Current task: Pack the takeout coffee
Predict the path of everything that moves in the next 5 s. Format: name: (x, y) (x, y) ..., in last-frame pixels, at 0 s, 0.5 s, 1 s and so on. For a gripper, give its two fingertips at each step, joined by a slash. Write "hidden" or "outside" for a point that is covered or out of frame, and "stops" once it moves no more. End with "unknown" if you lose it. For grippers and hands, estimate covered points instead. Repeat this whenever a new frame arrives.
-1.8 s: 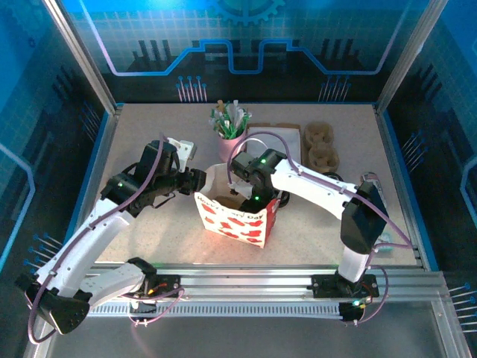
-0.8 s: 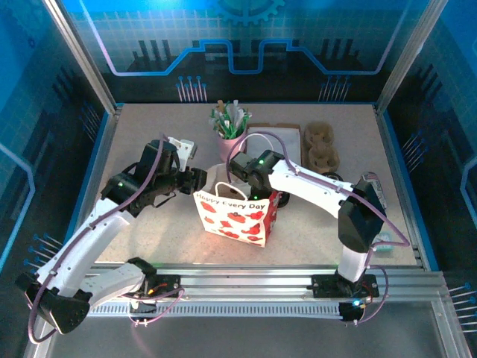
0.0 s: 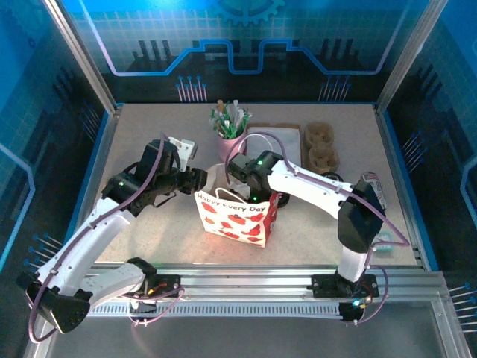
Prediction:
coffee cup with black lid: hidden (253, 213) (253, 214) (252, 215) (251, 215) (250, 216) (252, 217) (256, 222) stops
robot's right gripper: (250, 224)/(266, 204) (250, 227)/(267, 206) (250, 228)/(267, 207) (249, 227)/(266, 206) (248, 227)/(264, 205) (246, 225)/(262, 203) (244, 224)/(261, 201) (243, 216)/(260, 191) (245, 214)/(261, 188) (245, 212)/(262, 185) (246, 209)/(262, 182)

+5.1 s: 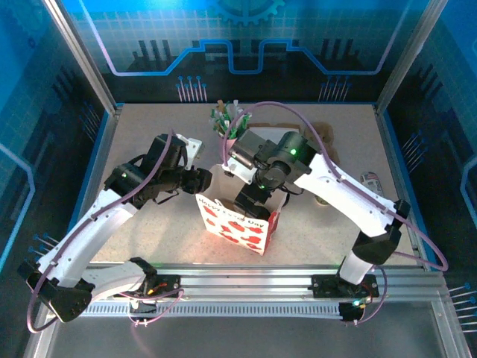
green coffee cup with black lid: (328, 189) (328, 189) (328, 189) (328, 189) (328, 189) (328, 189) (328, 189) (327, 190) (326, 190) (325, 191) (317, 194)
robot's left gripper: (193, 171)/(208, 177) (192, 171)/(208, 177) (182, 161)/(205, 169) (171, 159)/(200, 168) stops
robot's right gripper: (246, 207)/(263, 180) (252, 197)/(271, 168) (295, 167)/(326, 151) (321, 176)/(352, 178) (321, 177)/(349, 184) (319, 178)/(345, 186) (319, 178)/(343, 185) (319, 179)/(343, 186) (319, 180)/(341, 187) (320, 181)/(339, 187) (311, 188)/(330, 190)

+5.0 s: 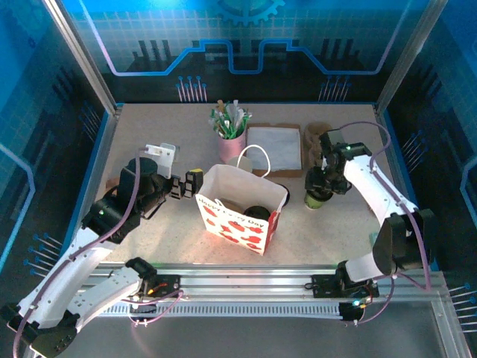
green coffee cup with black lid: (317, 194) (305, 210) (305, 214) (307, 196) (309, 179) (297, 170) (265, 175) (238, 180) (233, 184) (234, 193) (234, 197)
robot's left gripper: (169, 162)/(198, 171) (169, 162)/(198, 171) (169, 162)/(198, 171) (170, 162)/(199, 171) (170, 162)/(199, 171) (170, 162)/(199, 171) (169, 163)/(198, 171) (166, 162)/(195, 170) (156, 161)/(187, 167) stops
robot's right gripper: (311, 187)/(330, 190) (299, 205)/(317, 201) (299, 209)/(317, 204) (301, 198)/(319, 193) (309, 181)/(328, 173) (307, 172)/(326, 161) (271, 187)/(285, 172) (237, 182)/(251, 167) (232, 188)/(245, 173) (229, 195)/(241, 180) (230, 198)/(242, 184)

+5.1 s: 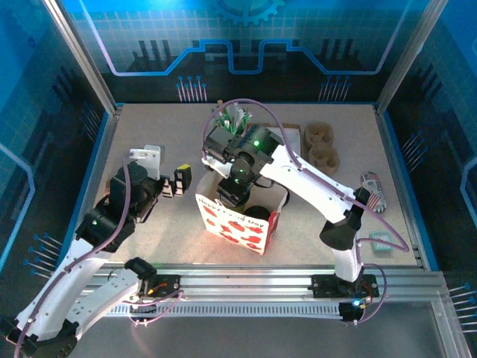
green coffee cup with black lid: (234, 198) (234, 199) (234, 200) (235, 201) (235, 202) (236, 204) (236, 204) (236, 204) stops
robot's right gripper: (230, 199)/(242, 184) (231, 201)/(242, 187) (231, 203)/(242, 189) (232, 205)/(243, 191) (232, 206)/(243, 192) (233, 208)/(244, 194) (233, 208)/(244, 194) (233, 209)/(244, 195) stops

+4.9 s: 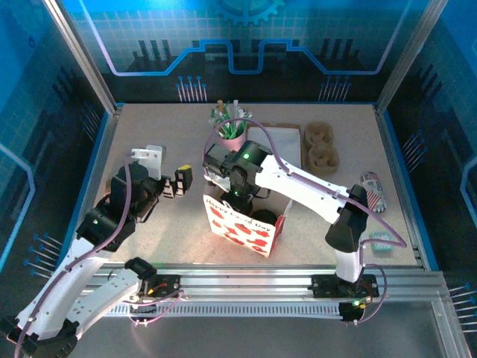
white paper bag with red hearts: (247, 211) (243, 212) (241, 210) (239, 208) stops
coffee cup with black lid: (263, 223) (259, 223) (257, 221) (255, 220) stops
robot's left gripper: (156, 162)/(186, 167) (161, 163)/(187, 168) (166, 164)/(190, 169) (176, 162)/(196, 169) (204, 189)/(219, 198) (205, 198)/(218, 209) (214, 200)/(221, 207) (193, 200)/(208, 213) (204, 199)/(217, 214) (214, 190)/(222, 199) (215, 191)/(222, 198)
robot's right gripper: (234, 212)/(244, 198) (231, 215)/(241, 201) (228, 214)/(238, 200) (226, 213)/(236, 199) stops

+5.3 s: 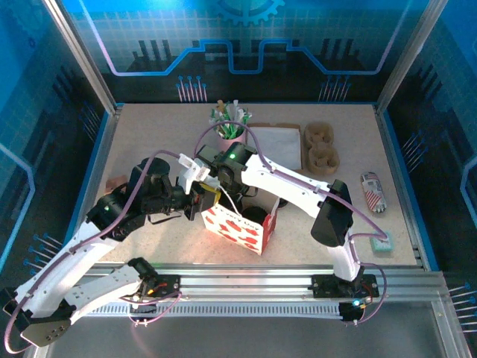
robot's left gripper: (220, 194)/(220, 195) (221, 200)/(221, 200) (223, 205)/(223, 205) (221, 206)/(222, 206) (221, 206)/(221, 206) stops

